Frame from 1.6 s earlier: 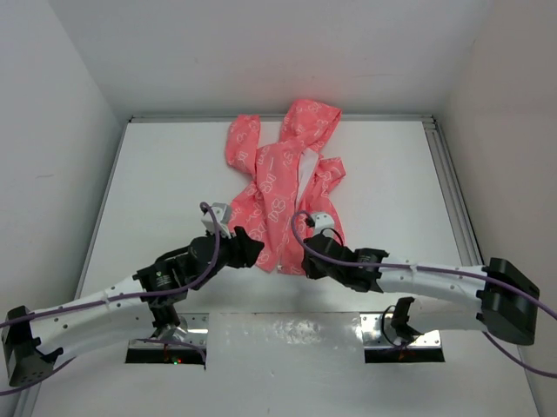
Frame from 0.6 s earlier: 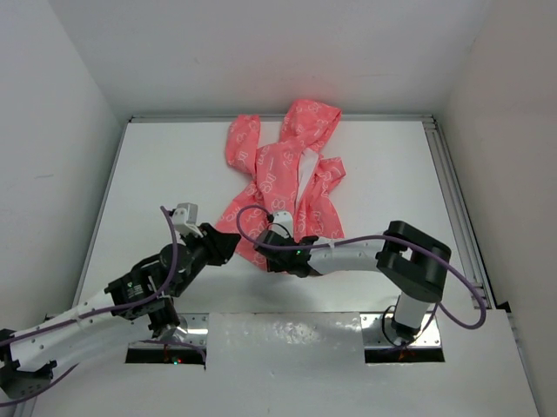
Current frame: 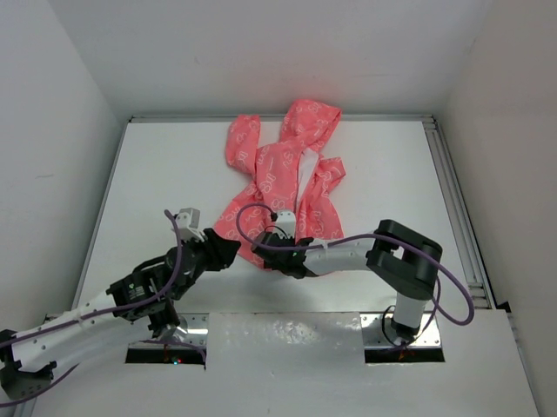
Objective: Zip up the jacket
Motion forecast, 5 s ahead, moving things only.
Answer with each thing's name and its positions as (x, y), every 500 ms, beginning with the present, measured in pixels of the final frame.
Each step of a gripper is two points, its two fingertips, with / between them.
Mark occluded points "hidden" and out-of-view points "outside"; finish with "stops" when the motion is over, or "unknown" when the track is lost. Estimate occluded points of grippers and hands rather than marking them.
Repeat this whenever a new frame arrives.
robot's left gripper: (228, 241)/(239, 241) (230, 248)/(245, 247) (250, 250)/(268, 256) (260, 245)/(281, 257) (268, 248)/(286, 260) (279, 252)/(281, 253) (278, 246)/(280, 247) (272, 244)/(274, 245) (272, 246)/(273, 246) stops
robot's right gripper: (269, 256)/(280, 255) (279, 255)/(279, 255) (287, 247)/(288, 247) (282, 246)/(282, 246) (283, 239)/(283, 239) (285, 239)/(285, 239) (278, 231)/(294, 231) (263, 238)/(278, 236) (267, 239)/(274, 238) (264, 238)/(275, 237) (269, 240)/(274, 239)

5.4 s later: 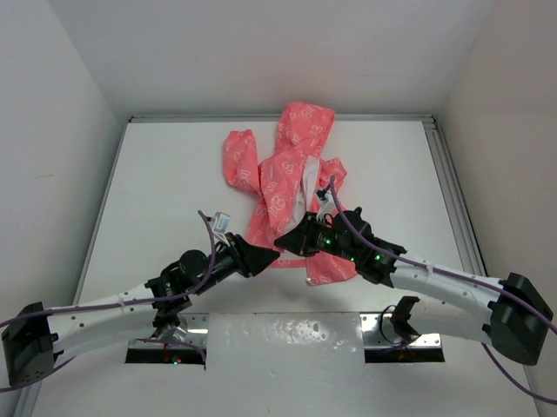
robot's left gripper: (273, 249)/(278, 251) (274, 248)/(278, 250) (275, 247)/(277, 248) (277, 248)/(279, 249) (277, 247)/(278, 248) (266, 236)/(268, 236) (264, 236)/(266, 236) (263, 235)/(265, 236) (260, 234)/(262, 235) stops
robot's right gripper: (275, 241)/(275, 241) (274, 242)/(274, 242) (274, 243)/(274, 243) (274, 243)/(275, 243) (274, 242)/(277, 242) (298, 246)/(306, 245) (324, 271)/(330, 270) (323, 280)/(332, 278) (316, 279)/(326, 276) (316, 281)/(319, 280) (316, 275)/(319, 274)

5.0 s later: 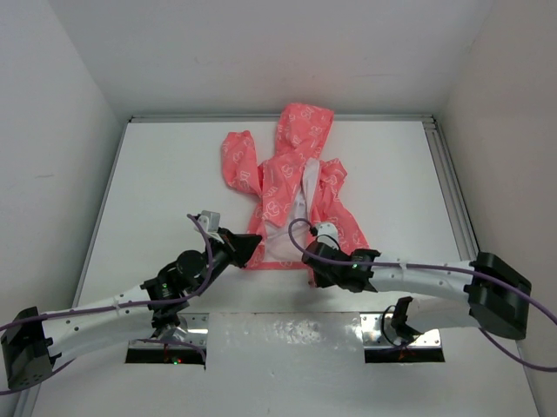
robot's right gripper: (316, 276)/(320, 275) (317, 274)/(324, 272) (312, 278)/(324, 275) (313, 283)/(320, 280) (310, 285)/(321, 281) (309, 284)/(317, 282) (310, 281)/(310, 281) (308, 274)/(308, 274) (312, 276)/(314, 276) (300, 281)/(310, 279) (298, 281)/(307, 278)

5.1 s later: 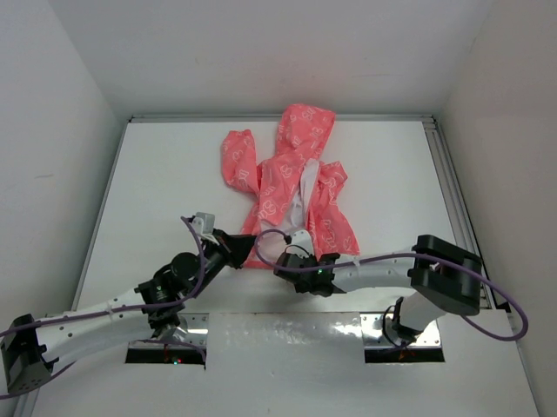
robot's left gripper: (253, 234)/(255, 234) (254, 235)/(256, 236) (255, 236)/(257, 236) (255, 236)/(257, 236) (254, 235)/(256, 236) (254, 235)/(256, 235) (254, 236)/(256, 237) (262, 242)/(263, 242) (272, 246)/(274, 246) (276, 241)/(278, 241) (276, 235)/(277, 235)
robot's right gripper: (299, 280)/(304, 278) (304, 280)/(305, 279) (303, 276)/(310, 274) (298, 279)/(309, 276) (295, 282)/(305, 278) (300, 280)/(302, 280) (305, 280)/(306, 280) (305, 267)/(305, 267) (304, 254)/(304, 254) (302, 242)/(302, 242) (300, 240)/(300, 240)

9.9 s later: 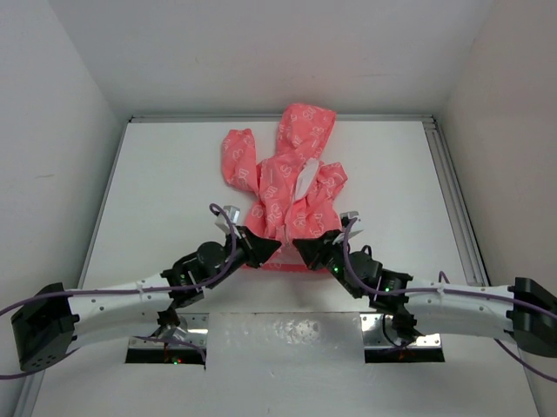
pink patterned hooded jacket: (287, 189) (287, 189) (286, 189) (286, 189) (286, 189) (286, 193) (285, 198) (285, 202) stops
robot's left gripper: (278, 241)/(280, 242) (276, 242)/(278, 242) (274, 242)/(276, 242) (272, 244)/(273, 244) (277, 246)/(279, 246) (286, 254)/(287, 254) (283, 270)/(283, 271) (279, 275)/(280, 275) (280, 280)/(281, 281) (282, 284)/(283, 286) (283, 284)/(285, 287)
robot's right gripper: (294, 240)/(294, 240) (291, 240)/(291, 240) (289, 238)/(289, 238) (283, 236)/(283, 236) (284, 236)/(284, 236) (295, 242)/(295, 242) (297, 257)/(305, 256) (299, 278)/(302, 277) (278, 278)/(292, 273) (282, 272)/(286, 271) (283, 272)/(283, 272)

